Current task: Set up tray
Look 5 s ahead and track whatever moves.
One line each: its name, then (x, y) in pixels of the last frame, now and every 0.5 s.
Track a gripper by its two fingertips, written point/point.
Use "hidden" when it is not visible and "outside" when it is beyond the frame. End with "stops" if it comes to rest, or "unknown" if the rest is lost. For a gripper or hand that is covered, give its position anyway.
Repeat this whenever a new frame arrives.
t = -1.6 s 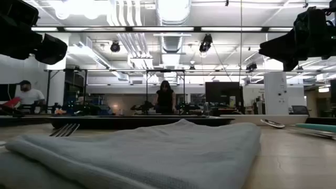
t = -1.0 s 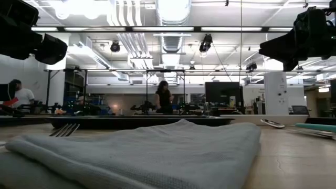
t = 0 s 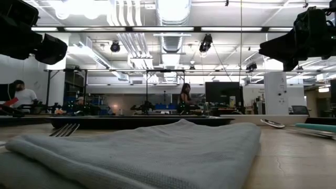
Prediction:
beige mug: hidden hidden hidden hidden hidden hidden hidden hidden hidden (217, 19) (173, 29)
robot's left gripper: (65, 53)/(46, 47) (66, 53)/(46, 46) (72, 52)/(57, 45) (74, 53)/(61, 44) (73, 61)/(61, 53) (72, 73)/(61, 64) (72, 72)/(61, 64) (72, 72)/(61, 64) (81, 55)/(72, 46) (98, 10)/outside (120, 31)/(116, 24)
robot's right gripper: (259, 48)/(258, 52) (259, 45)/(257, 50) (263, 35)/(260, 41) (270, 16)/(267, 27) outside outside outside outside outside (212, 27)/(212, 27) (167, 42)/(167, 42)

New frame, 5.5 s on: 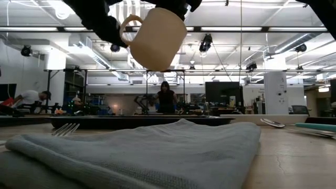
beige mug: (156, 39) (154, 47) (152, 54) (151, 59) (150, 56) (150, 56) (150, 57) (145, 65) (132, 84) (116, 98) (108, 105)
robot's left gripper: (125, 43)/(121, 37) (123, 40)/(118, 32) (126, 43)/(122, 36) (129, 37)/(127, 34) (131, 37)/(129, 31) (132, 42)/(130, 39) (134, 43)/(134, 42) (132, 52)/(132, 52) (117, 76)/(118, 76) (102, 91)/(103, 91) (93, 97)/(94, 97)
robot's right gripper: (154, 44)/(154, 44) (155, 50)/(155, 50) (149, 55)/(149, 55) (149, 59)/(149, 59) (147, 58)/(147, 58) (148, 58)/(148, 58) (151, 56)/(150, 57) (181, 18)/(179, 25) outside (229, 3)/(219, 13) (224, 73)/(226, 74)

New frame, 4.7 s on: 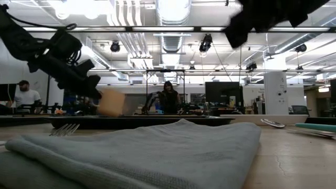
white plate: (264, 120) (264, 120) (264, 120) (264, 120) (264, 120) (264, 120) (264, 120) (264, 120) (264, 120) (264, 119) (249, 101)
robot's left gripper: (97, 95)/(98, 95) (95, 99)/(96, 99) (97, 110)/(98, 110) (97, 107)/(98, 107) (97, 108)/(97, 108) (93, 106)/(94, 106) (92, 106)/(93, 107) (89, 100)/(93, 100) (80, 81)/(85, 80) (80, 74)/(85, 73) (83, 70)/(87, 69)
robot's right gripper: (226, 25)/(219, 34) (238, 93)/(241, 93) (254, 108)/(257, 108) (254, 107)/(256, 107) (256, 108)/(258, 108) (256, 108)/(258, 108) (256, 108)/(258, 109) (257, 108)/(259, 109) (261, 117)/(263, 116) (264, 122)/(265, 122) (243, 89)/(243, 89)

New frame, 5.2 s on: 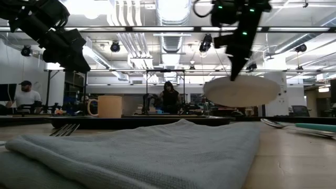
white plate: (242, 91) (181, 96) (151, 97) (141, 108) (140, 113) (140, 116) (140, 118) stops
robot's left gripper: (83, 70)/(87, 69) (86, 59)/(90, 57) (86, 59)/(90, 57) (86, 61)/(90, 59) (88, 60)/(91, 55) (58, 52)/(54, 42) (13, 66)/outside (12, 66)/outside (7, 91)/outside (7, 92)/(6, 92) (107, 39)/(107, 39)
robot's right gripper: (230, 81)/(230, 81) (179, 87)/(179, 87) (148, 86)/(148, 86) (139, 107)/(139, 107) (138, 104)/(139, 102) (187, 75)/(186, 75) (226, 65)/(224, 66) (244, 72)/(243, 73) (241, 68)/(239, 70) (243, 65)/(241, 67) (245, 64)/(242, 65)

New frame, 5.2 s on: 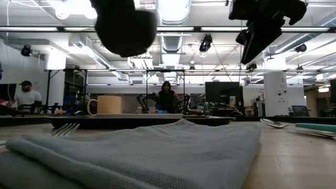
dark bowl: (127, 33) (135, 69) (143, 102) (142, 105) stops
robot's left gripper: (123, 44)/(123, 44) (135, 85)/(135, 85) (132, 99)/(132, 99) (132, 101)/(132, 101) (130, 82)/(132, 80) (110, 23)/(109, 18) (81, 15)/(75, 6) (81, 24)/(76, 15) (79, 20)/(74, 11) outside outside
robot's right gripper: (245, 63)/(243, 65) (246, 63)/(243, 65) (247, 63)/(244, 64) (250, 60)/(246, 63) (248, 52)/(243, 56) (249, 51)/(244, 55) (243, 36)/(237, 45) (194, 38)/(196, 50) outside/(105, 22) (6, 57)/(73, 82) outside/(69, 84)

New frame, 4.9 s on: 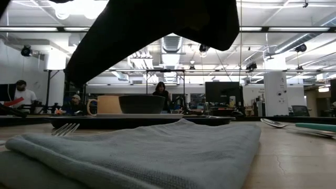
grey cloth napkin: (138, 155) (138, 155) (138, 156) (151, 144) (183, 112) (216, 80) (221, 53) (186, 36) (151, 18) (144, 16) (143, 17)
robot's left gripper: outside outside outside outside outside outside outside outside outside outside (125, 2)/(131, 2)
robot's right gripper: outside/(66, 82) outside/(70, 92) outside/(80, 146) outside outside (203, 0)/(203, 0) outside outside outside outside outside

